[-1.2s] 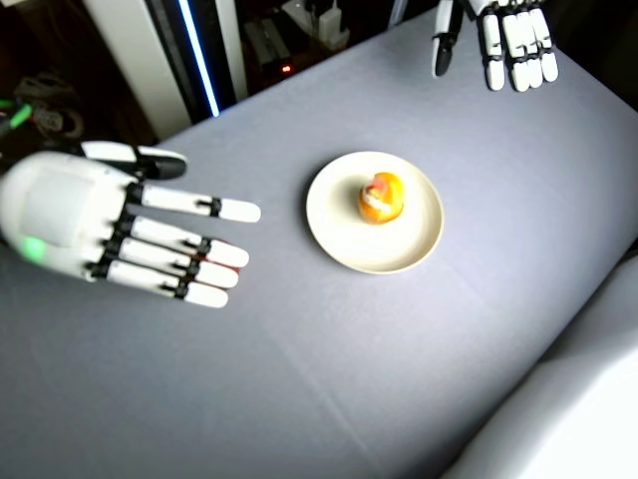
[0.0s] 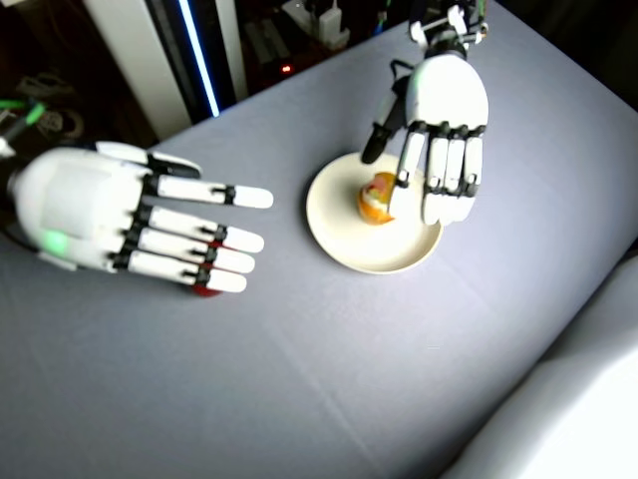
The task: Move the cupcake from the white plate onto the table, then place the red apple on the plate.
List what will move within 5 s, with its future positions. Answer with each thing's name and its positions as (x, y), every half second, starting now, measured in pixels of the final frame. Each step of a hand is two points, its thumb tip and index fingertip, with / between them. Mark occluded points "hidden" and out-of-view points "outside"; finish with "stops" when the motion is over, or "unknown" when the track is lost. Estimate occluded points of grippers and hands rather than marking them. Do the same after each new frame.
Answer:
orange cupcake: (381, 198) (381, 198) (383, 195) (454, 137) (456, 121) stops
red apple: (210, 266) (210, 266) (210, 266) (210, 266) (210, 266) (210, 266) (210, 266) (209, 263) (230, 254) (265, 249) hidden
left robot hand: (200, 173)/(272, 200) (199, 177)/(271, 202) (198, 181)/(269, 205) (205, 178)/(280, 202) (202, 180)/(274, 206) (200, 181)/(270, 207) (191, 185)/(267, 217) (186, 206)/(255, 240) (209, 230)/(265, 252) (289, 205)/(344, 209) (384, 164)/(436, 153)
right robot hand: (367, 162)/(395, 216) (371, 172)/(390, 218) (376, 177)/(389, 218) (443, 117)/(469, 154) (444, 105)/(470, 138) (437, 109)/(467, 140) (421, 97)/(476, 126) (410, 82)/(483, 100) (410, 73)/(484, 78) (410, 71)/(484, 75) (409, 70)/(483, 71)

